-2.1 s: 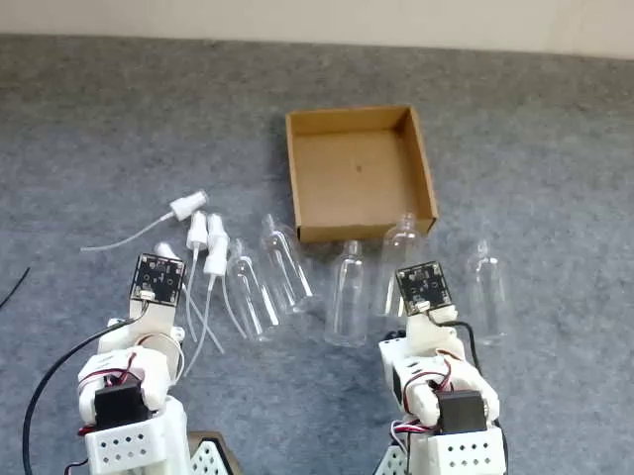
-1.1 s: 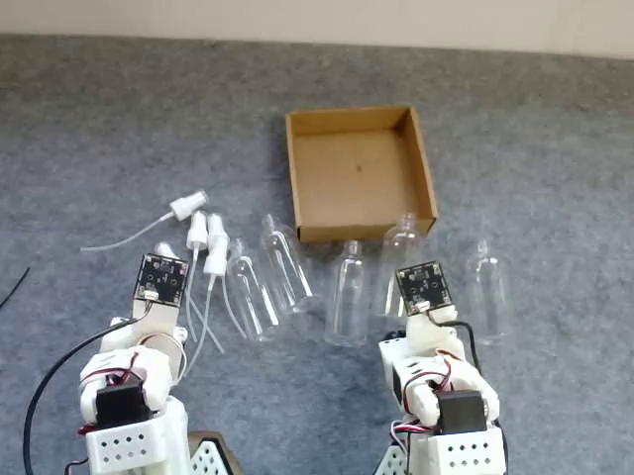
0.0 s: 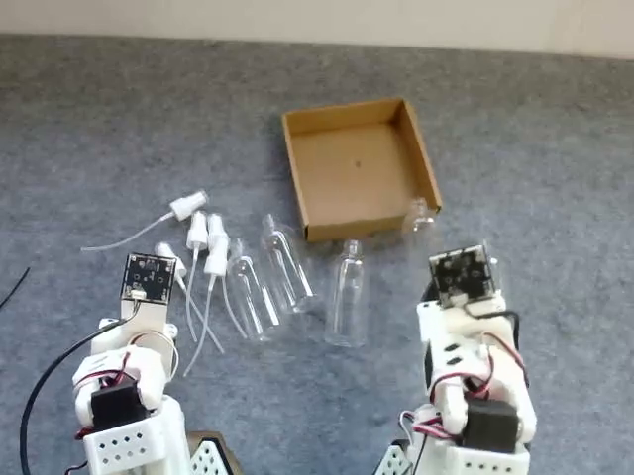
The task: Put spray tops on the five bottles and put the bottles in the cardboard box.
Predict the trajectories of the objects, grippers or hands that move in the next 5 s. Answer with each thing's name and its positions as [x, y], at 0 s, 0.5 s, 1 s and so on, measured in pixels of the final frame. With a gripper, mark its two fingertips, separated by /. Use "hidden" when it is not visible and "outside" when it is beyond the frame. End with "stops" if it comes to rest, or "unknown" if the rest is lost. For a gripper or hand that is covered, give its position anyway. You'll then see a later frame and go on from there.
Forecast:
cardboard box: [361, 169] [361, 169] [361, 169] [361, 169] [369, 175] [386, 186] [389, 188] [389, 188] [389, 188] [380, 188] [369, 188]
clear plastic bottle: [287, 265] [287, 265] [287, 265] [287, 265] [287, 265] [287, 265] [287, 265] [287, 265] [287, 265] [291, 274] [296, 285]
clear plastic bottle: [424, 251] [427, 252] [427, 252] [427, 252] [420, 277] [415, 304] [409, 313] [402, 318] [396, 323] stops
right gripper: [434, 277]/[446, 275] [480, 237]/[495, 237] [456, 220]/[481, 210] [419, 244]/[452, 235] [402, 266]/[441, 258] [401, 280]/[437, 274] [410, 258]/[445, 253] [422, 227]/[456, 224] [434, 196]/[467, 194] [431, 194]/[463, 189] [425, 200]/[454, 189]

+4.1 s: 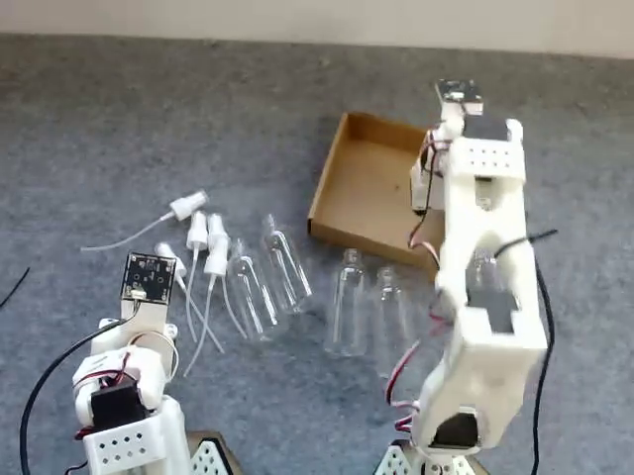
cardboard box: [389, 188] [378, 188] [367, 188] [361, 188] stops
clear plastic bottle: [287, 265] [292, 276] [297, 287] [300, 294] stops
right gripper: [436, 190]/[470, 188] [430, 195]/[461, 189] [424, 201]/[453, 190] [423, 196]/[452, 184] [451, 196]/[484, 191] [473, 259]/[511, 257] [484, 287]/[522, 287] [511, 285]/[545, 288] [518, 282]/[552, 285] [515, 264]/[549, 266] [510, 264]/[547, 267]

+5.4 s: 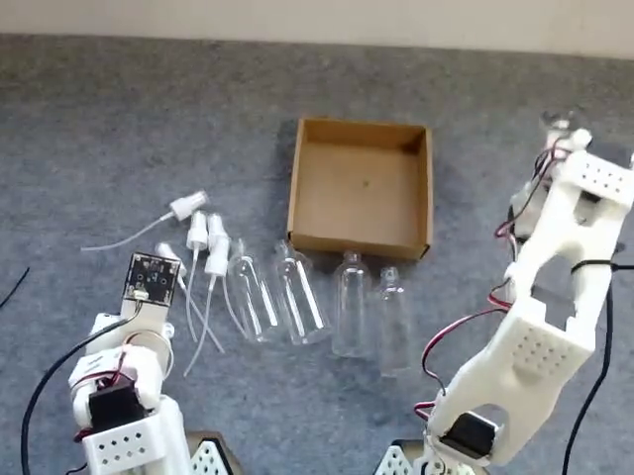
clear plastic bottle: hidden [510, 348] [506, 361] [508, 368] hidden hidden hidden [509, 253] [513, 254] [539, 265] hidden
left gripper: [148, 300]/[156, 302] [147, 300]/[155, 302] [147, 300]/[155, 302] [147, 300]/[155, 302] [147, 300]/[155, 302] [147, 300]/[155, 302] [147, 300]/[155, 302] [147, 300]/[155, 302] [143, 295]/[151, 297] [125, 270]/[136, 273] [131, 197]/[153, 210]
right gripper: [519, 249]/[560, 253] [527, 248]/[566, 250] [496, 349]/[534, 333] [491, 371]/[527, 351] [495, 363]/[528, 348] [508, 303]/[542, 306] [494, 260]/[530, 263] [490, 247]/[528, 249] [493, 241]/[530, 241] [516, 228]/[552, 222] [511, 235]/[549, 227]

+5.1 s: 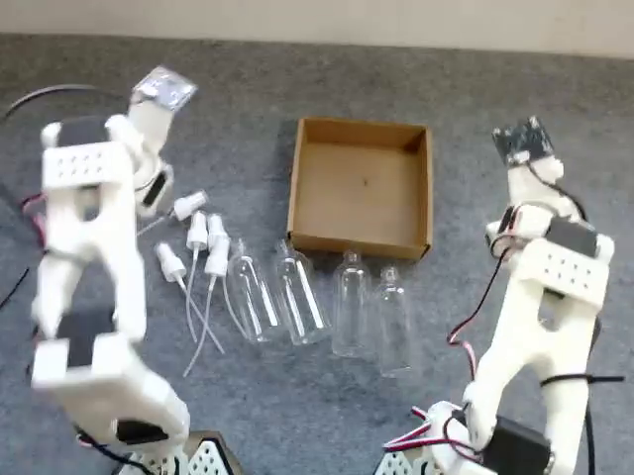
clear plastic bottle: hidden hidden hidden [414, 183] [387, 198] [368, 214] [349, 230] [350, 229] [361, 228] stops
white spray top with tube: [164, 218] [164, 218] hidden hidden hidden hidden [375, 74] [376, 106] [355, 154] [355, 181] [357, 193]
left gripper: [134, 180]/[158, 196] [172, 198]/[207, 212] [138, 139]/[164, 146] [104, 79]/[122, 81] [186, 64]/[212, 68] [277, 49]/[311, 57] [368, 35]/[411, 46] [371, 76]/[407, 88] [346, 127]/[380, 140] [341, 149]/[387, 169] [289, 125]/[361, 150]
right gripper: [509, 237]/[547, 230] [489, 216]/[527, 208] [440, 186]/[479, 176] [390, 156]/[432, 144] [358, 175]/[400, 161] [337, 192]/[379, 177] [315, 210]/[358, 193] [318, 210]/[360, 194] [329, 206]/[370, 192] stops

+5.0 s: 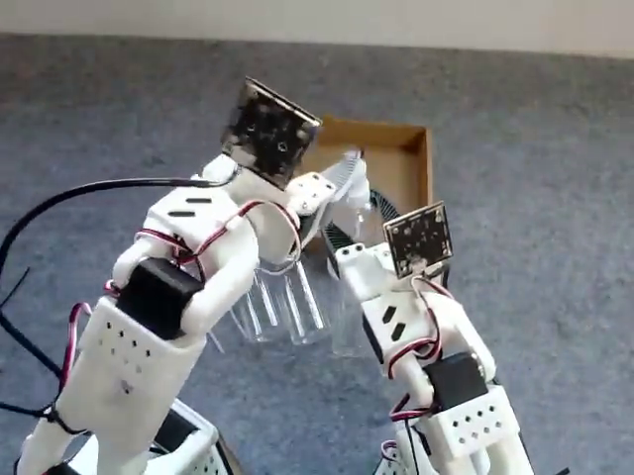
clear plastic bottle: [364, 228] [364, 228] [351, 195] [310, 158] [296, 166] [287, 186] [312, 150] [326, 129] [324, 131] [323, 136] [325, 141]
white spray top with tube: [357, 193] [356, 193] [345, 143] [305, 89] [289, 98] [286, 122] [312, 98] [327, 85] [324, 89] [324, 96] [328, 104]
left gripper: [289, 125]/[361, 150] [295, 129]/[358, 150] [221, 166]/[282, 184] [250, 201]/[293, 222] [244, 199]/[289, 219] [244, 202]/[288, 222] [217, 204]/[261, 218] [201, 206]/[245, 216] stops
right gripper: [332, 206]/[373, 192] [332, 206]/[373, 192] [319, 173]/[364, 162] [280, 137]/[324, 127] [267, 143]/[311, 133] [262, 164]/[305, 152] [288, 130]/[329, 120] [303, 108]/[343, 101] [301, 107]/[342, 100] [301, 110]/[342, 104] [305, 118]/[345, 111]

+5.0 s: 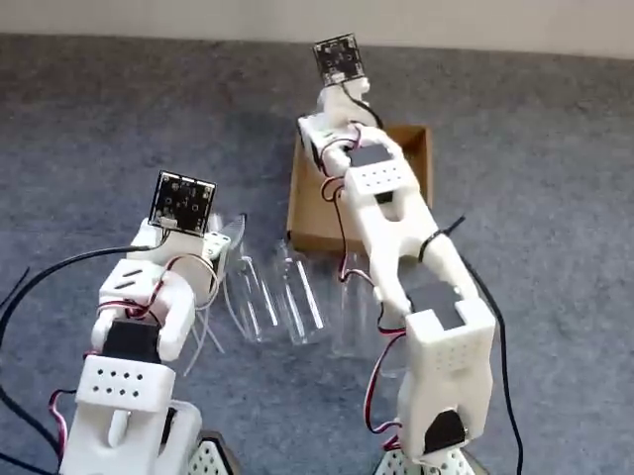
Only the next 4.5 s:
clear plastic bottle: [394, 324] [394, 324] [394, 324] [394, 324] [394, 324] [394, 324] [398, 324] [411, 325] hidden hidden
left gripper: [201, 206]/[245, 216] [201, 206]/[245, 216] [201, 206]/[245, 216] [201, 206]/[245, 216] [201, 206]/[245, 216] [201, 206]/[245, 216] [201, 206]/[245, 216] [195, 207]/[239, 217] [167, 210]/[212, 218] [162, 203]/[201, 208]
right gripper: [305, 118]/[345, 111] [305, 121]/[344, 113] [305, 111]/[372, 96] [321, 131]/[389, 118] [350, 216]/[404, 205] [378, 302]/[420, 292] [378, 321]/[415, 314] [418, 322]/[453, 319] [512, 283]/[547, 285] [515, 263]/[550, 265]

